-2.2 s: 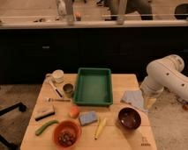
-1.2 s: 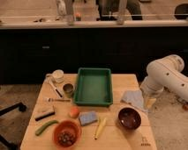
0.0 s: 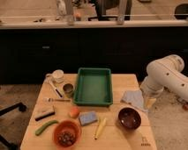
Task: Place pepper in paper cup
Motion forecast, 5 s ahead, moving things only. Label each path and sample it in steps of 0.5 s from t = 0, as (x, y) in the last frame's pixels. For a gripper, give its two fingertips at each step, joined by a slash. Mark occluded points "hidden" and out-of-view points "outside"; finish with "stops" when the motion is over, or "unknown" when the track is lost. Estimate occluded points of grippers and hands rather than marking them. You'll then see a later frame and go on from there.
robot's right gripper: (145, 108)/(140, 87) (145, 108)/(140, 87) (145, 108)/(140, 87) (145, 108)/(140, 87) (143, 110)/(136, 88) (138, 113)/(128, 91) (133, 117)/(120, 95) (133, 118)/(120, 95) (131, 120)/(116, 98) (118, 130)/(97, 110) (102, 134)/(78, 118)

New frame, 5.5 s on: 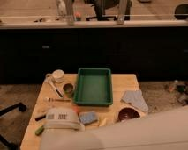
robot's right gripper: (90, 139)/(64, 129) (91, 139)/(64, 128) (82, 137)/(55, 128) (64, 135)/(37, 129) (57, 139)/(33, 129) (51, 142)/(28, 131) (50, 142)/(27, 130) (46, 141)/(24, 127) (37, 143)/(19, 127) (32, 144)/(17, 129) (32, 142)/(17, 127)

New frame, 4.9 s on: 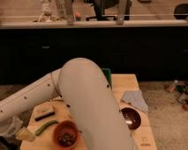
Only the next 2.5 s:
robot's right gripper: (32, 142)/(17, 127) (34, 139)/(20, 125) (37, 136)/(23, 123) (40, 136)/(26, 123) (40, 136)/(26, 123) (43, 141)/(32, 125)

